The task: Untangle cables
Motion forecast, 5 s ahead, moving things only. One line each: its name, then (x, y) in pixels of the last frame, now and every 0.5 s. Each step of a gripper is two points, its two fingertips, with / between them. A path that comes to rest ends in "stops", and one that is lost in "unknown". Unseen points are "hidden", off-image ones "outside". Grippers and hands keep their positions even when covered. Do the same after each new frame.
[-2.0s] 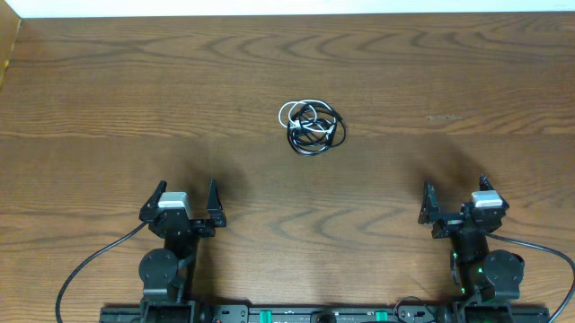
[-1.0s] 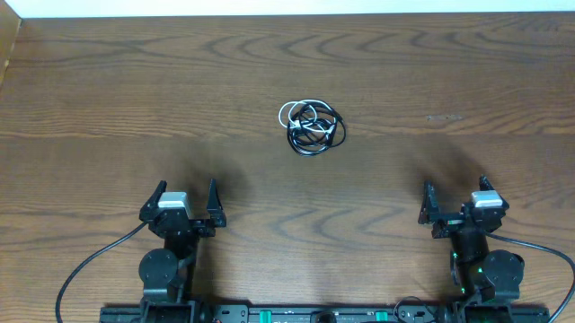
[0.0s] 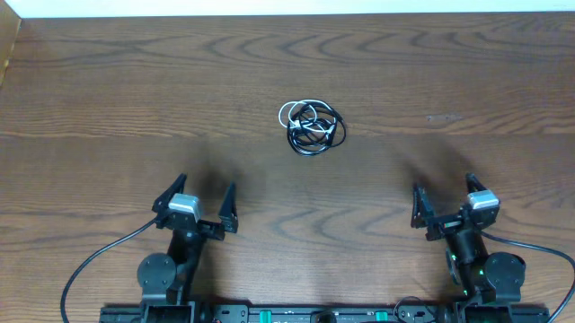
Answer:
thin black cable: (313, 128) (313, 128) (313, 128) (313, 128) (313, 128) (313, 128) (313, 128) (313, 128) (310, 121) (305, 108) (307, 100)
white cable: (305, 120) (305, 120) (305, 120) (305, 120) (305, 120) (305, 120) (305, 120) (304, 120) (300, 118) (293, 116) (294, 115)
robot's left gripper: (187, 175)/(233, 184) (174, 163)/(227, 180) (207, 155)/(251, 174) (216, 137)/(256, 137) (221, 130)/(257, 114) (233, 138)/(269, 123) (233, 138)/(269, 123) (233, 138)/(269, 123) (234, 137)/(269, 121) (233, 155)/(267, 130) (234, 155)/(268, 130)
robot's right gripper: (415, 184)/(463, 174) (415, 196)/(470, 166) (387, 174)/(416, 119) (369, 133)/(384, 107) (348, 120)/(386, 111) (322, 114)/(354, 104) (306, 117)/(330, 105) (312, 120)/(330, 110) (319, 118)/(319, 118) (310, 63)/(310, 63) outside

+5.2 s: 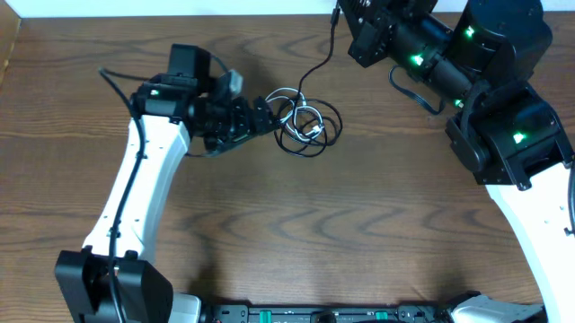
thin black cable: (309, 99) (312, 100) (314, 100) (314, 100) (319, 100) (320, 93) (309, 76) (305, 71) (303, 68) (293, 61) (264, 57)
thick black USB cable: (309, 127) (309, 127) (309, 127) (309, 127) (309, 127) (308, 131) (305, 141) stops
robot's left gripper: (243, 139)/(279, 124) (270, 91)/(303, 95) (297, 90)/(322, 103) (304, 93)/(315, 99) (307, 98)/(310, 100) (319, 85)/(320, 85) outside outside outside outside outside
robot's right gripper: outside (338, 1)/(338, 1) (341, 4)/(341, 4) (342, 10)/(342, 10) (350, 6)/(350, 6) (397, 14)/(407, 22) (451, 67)/(504, 92) (406, 115)/(451, 134) (339, 127)/(372, 135) (320, 105)/(342, 119) (316, 130)/(340, 145)

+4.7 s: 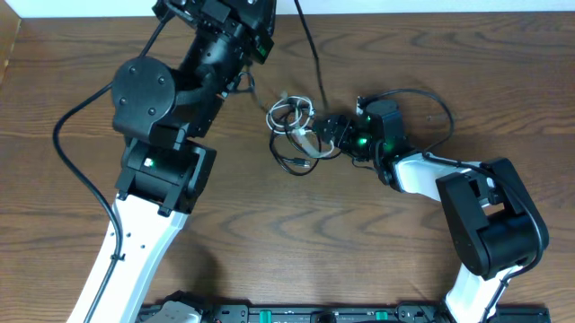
thin black cable: (287, 56) (243, 58) (242, 42) (219, 46) (162, 69) (129, 86) (126, 89) (124, 90) (105, 64) (119, 92) (114, 92)
robot's left gripper: outside outside outside outside (131, 37)/(132, 36) (32, 78)/(73, 63) (96, 100)/(128, 85) (123, 121)/(135, 114) (92, 42)/(93, 41) (77, 100)/(103, 74) (72, 124)/(100, 101)
robot's right gripper: (314, 124)/(335, 137) (347, 134)/(374, 150) (349, 160)/(383, 166) (346, 167)/(382, 173) (349, 177)/(384, 186) (349, 178)/(384, 187) (349, 179)/(384, 188) (348, 179)/(383, 188) (350, 187)/(385, 198) stops

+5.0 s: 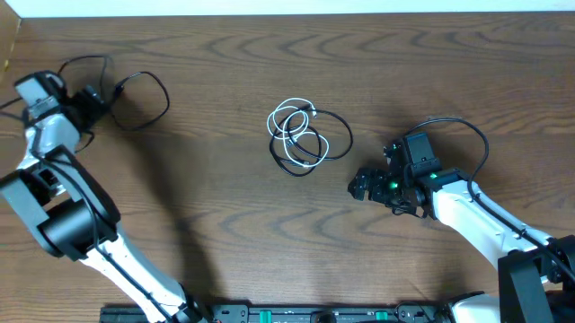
thin black cable: (114, 92) (120, 83) (120, 74) (123, 73) (124, 72) (125, 70) stops
robot's left gripper: (72, 124)/(100, 101) (102, 112)/(124, 96) (104, 98)/(127, 84) (84, 91)/(118, 68) (153, 99)/(159, 96) (159, 93)/(160, 92) (140, 85)/(154, 78) (95, 109)/(110, 100) (89, 109)/(90, 109) (75, 107)/(105, 89) (171, 77)/(182, 48)
robot's right gripper: (350, 187)/(385, 198) (350, 187)/(385, 198) (349, 187)/(384, 198) (347, 184)/(380, 195) (346, 184)/(380, 196) (346, 184)/(380, 195) (345, 181)/(378, 193) (347, 188)/(380, 200) (351, 194)/(386, 206) (355, 190)/(390, 200) (395, 171)/(426, 193)

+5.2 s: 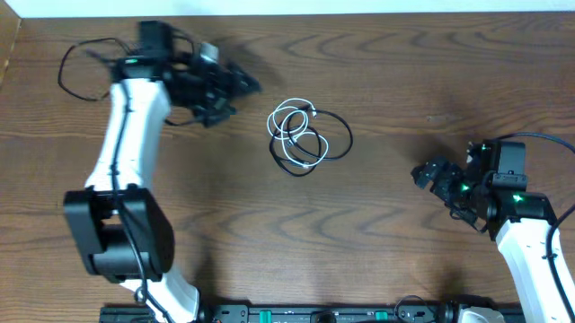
white cable: (296, 132) (296, 132) (296, 132) (296, 132) (297, 132) (302, 117) (304, 91) (297, 76) (279, 72) (260, 76) (251, 69)
thick black USB cable: (309, 141) (309, 141) (309, 141) (309, 141) (309, 141) (311, 143) (313, 149) (313, 154) (315, 150) (314, 152) (311, 154)
robot's left gripper: (237, 110)/(261, 88) (265, 129)/(302, 126) (280, 129)/(296, 128) (282, 129)/(294, 128) (284, 128)/(290, 127) (290, 115)/(291, 115) (303, 68)/(304, 67) (294, 9)/(295, 8) outside outside outside

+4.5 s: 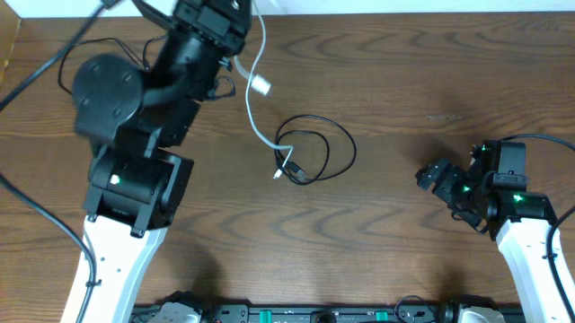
white cable: (260, 76) (251, 69) (243, 62) (226, 105) (196, 160) (209, 169) (214, 169) stops
robot's left gripper: outside outside outside (195, 14)/(197, 13) (172, 112)/(174, 111) (210, 147)/(221, 143) (145, 140)/(172, 121) (166, 157)/(191, 142) (178, 171)/(199, 158) (187, 166)/(201, 157) (193, 159)/(195, 157)

